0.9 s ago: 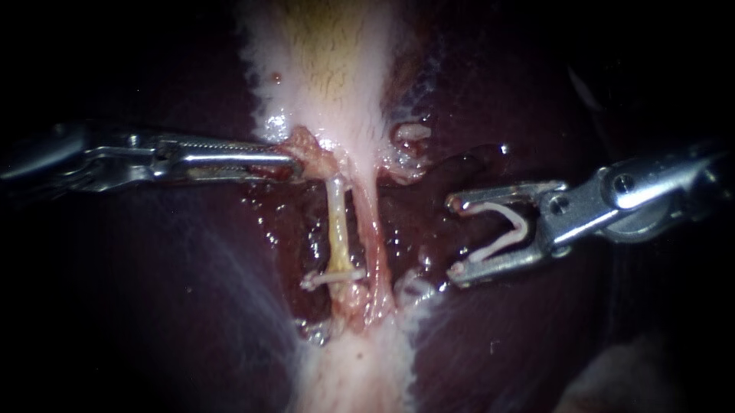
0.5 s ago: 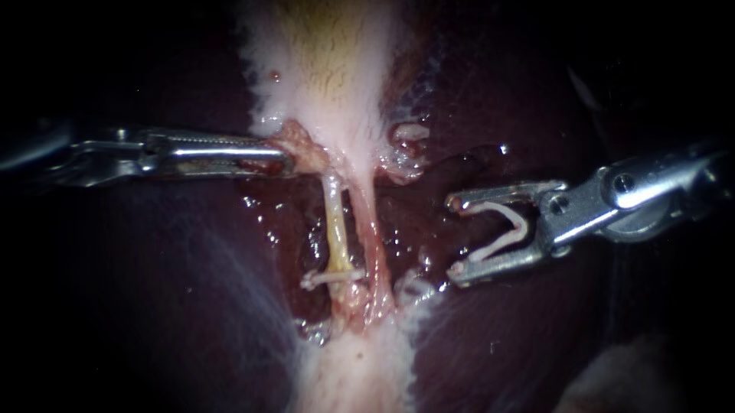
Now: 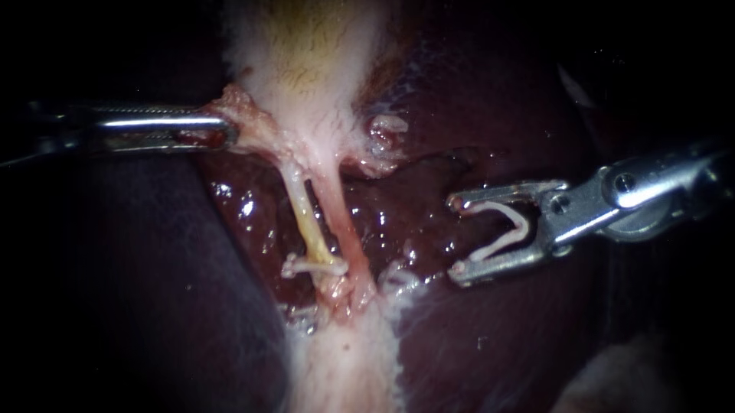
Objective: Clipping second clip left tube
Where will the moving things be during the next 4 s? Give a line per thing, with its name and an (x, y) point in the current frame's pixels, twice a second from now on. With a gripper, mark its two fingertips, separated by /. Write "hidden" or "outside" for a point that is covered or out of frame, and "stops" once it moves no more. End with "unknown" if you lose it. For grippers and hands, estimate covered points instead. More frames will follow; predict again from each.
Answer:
white surgical clip: (495, 235) (432, 253) (379, 263) (353, 261) (334, 267) (315, 274) (308, 309) (311, 312) (306, 308)
white surgical clip: (315, 267) (316, 268) (317, 269) (316, 270) (314, 272) (312, 273) (303, 303) (304, 306) (306, 308)
yellowish duct: (309, 225) (310, 227) (311, 227) (311, 229) (308, 231) (304, 234) (302, 254) stops
pink artery: (343, 233) (346, 235) (345, 235) (344, 235) (342, 236) (342, 237) (350, 248) stops
right gripper: (451, 202)/(451, 275) (393, 226)/(383, 290) (350, 239)/(340, 304) (325, 240)/(315, 299) (301, 244)/(295, 304) (278, 254)/(276, 311) (266, 283)/(270, 350) (265, 290)/(272, 357) (263, 297)/(266, 337)

